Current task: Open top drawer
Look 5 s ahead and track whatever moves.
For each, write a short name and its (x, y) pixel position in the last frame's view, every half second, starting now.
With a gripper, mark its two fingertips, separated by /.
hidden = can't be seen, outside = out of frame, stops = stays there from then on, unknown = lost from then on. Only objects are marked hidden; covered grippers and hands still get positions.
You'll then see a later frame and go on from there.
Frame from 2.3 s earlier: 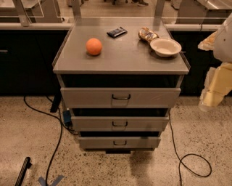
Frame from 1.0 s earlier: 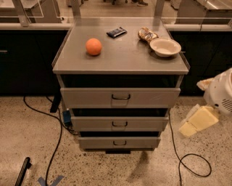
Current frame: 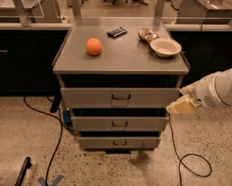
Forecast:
robot gripper with yellow fingers: (167, 109)/(181, 91) (171, 101)/(176, 94) (167, 95)/(169, 93) (161, 90)/(164, 88) (160, 86)/(162, 84) (158, 86)/(161, 84) (153, 88)/(156, 86) (151, 86)/(154, 85) (150, 84)/(153, 82) (148, 82)/(151, 80) (144, 84)/(146, 82)

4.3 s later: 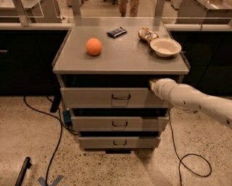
gray drawer with black handle: (120, 97) (120, 97) (120, 98) (120, 98) (121, 100) (121, 100) (121, 100) (121, 101) (121, 101) (121, 102) (121, 105)
robot gripper with yellow fingers: (149, 81)/(152, 80) (145, 83)/(148, 81) (150, 83)/(152, 82) (161, 85)/(163, 83) (168, 90)/(170, 88) (166, 88)/(169, 87) (165, 86)/(167, 85) (162, 86)/(164, 84) (160, 87)/(162, 86) (158, 89)/(160, 87) (159, 93)/(160, 91)

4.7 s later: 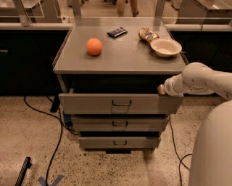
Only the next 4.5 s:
gray drawer with black handle: (121, 102) (121, 106) (122, 110) (122, 113) (121, 116) (121, 118) stops
robot gripper with yellow fingers: (158, 90)/(159, 88) (159, 94)/(161, 92) (160, 99)/(162, 97) (163, 105)/(165, 103) (169, 115)/(171, 113) (166, 104)/(168, 102) (160, 85)/(162, 83) (162, 83)/(165, 80) (160, 84)/(168, 78) (157, 86)/(170, 77)

